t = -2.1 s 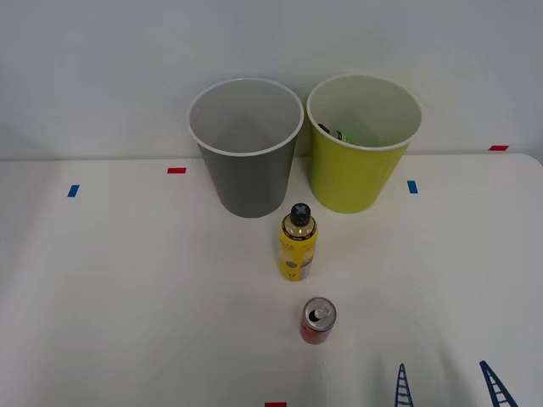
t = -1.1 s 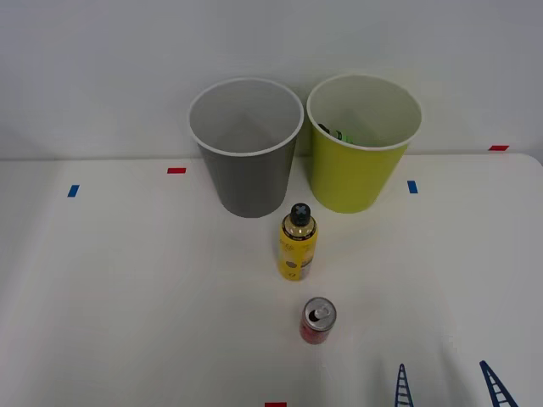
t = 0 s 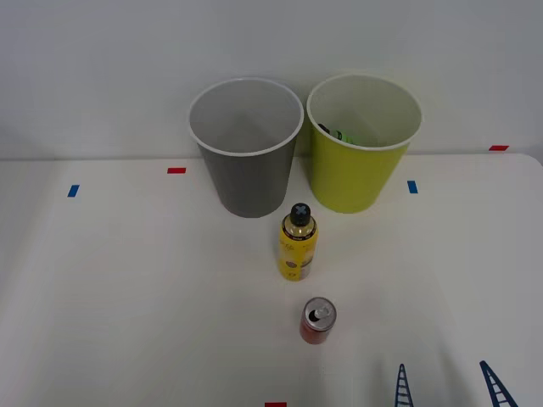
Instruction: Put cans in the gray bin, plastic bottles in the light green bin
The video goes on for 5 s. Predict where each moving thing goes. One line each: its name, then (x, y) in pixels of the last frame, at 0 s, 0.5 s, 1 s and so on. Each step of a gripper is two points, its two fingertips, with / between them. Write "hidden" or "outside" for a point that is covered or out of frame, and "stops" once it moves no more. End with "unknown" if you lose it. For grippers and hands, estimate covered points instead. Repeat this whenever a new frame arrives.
robot's right gripper: (405, 369)/(480, 366) (405, 369)/(480, 366) (405, 369)/(480, 366) (385, 371)/(454, 358) (372, 371)/(433, 344) (348, 356)/(407, 326) (335, 351)/(390, 320) (305, 335)/(356, 301) (298, 333)/(348, 301) (295, 328)/(343, 297) (283, 323)/(331, 291)

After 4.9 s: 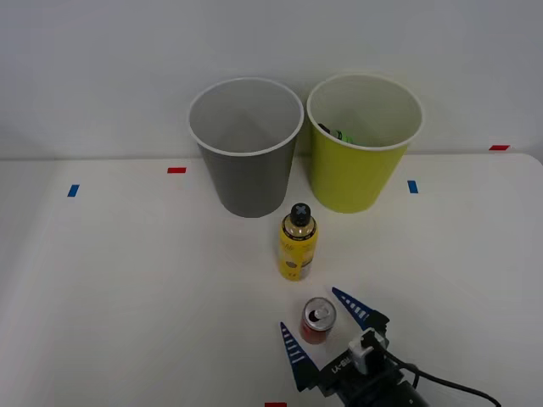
red soda can: (318, 321) (318, 321) (317, 320) (320, 317) (327, 321) (329, 300) (305, 231) (282, 162) (261, 107) (245, 73) (229, 39)
robot's right gripper: (284, 324)/(332, 292) (282, 323)/(330, 290) (297, 308)/(309, 300) (311, 304)/(312, 304) (316, 310)/(317, 309) (313, 279)/(314, 278) (291, 207)/(292, 206) (269, 130)/(271, 130) (247, 73)/(248, 73) (232, 44)/(234, 44) (217, 19)/(218, 19)

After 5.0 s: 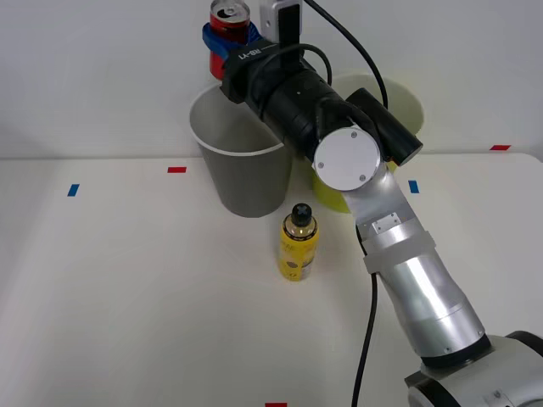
red soda can: (229, 39) hidden hidden hidden hidden (263, 162) stops
robot's right gripper: (217, 19)/(218, 19) (215, 21)/(219, 20) (201, 33)/(237, 17) (203, 37)/(240, 21) (223, 28)/(263, 13) (287, 76)/(329, 70) (348, 154)/(392, 154) (374, 210)/(418, 212) (378, 246)/(425, 246) (390, 277)/(440, 278) (404, 303)/(454, 305)

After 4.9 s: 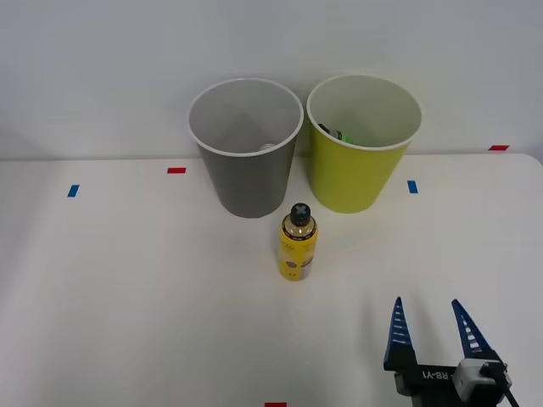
robot's right gripper: (402, 300)/(452, 303) (413, 326)/(461, 324) (426, 354)/(475, 357) (424, 372)/(470, 375) (410, 393)/(458, 388) (381, 401)/(430, 386) stops

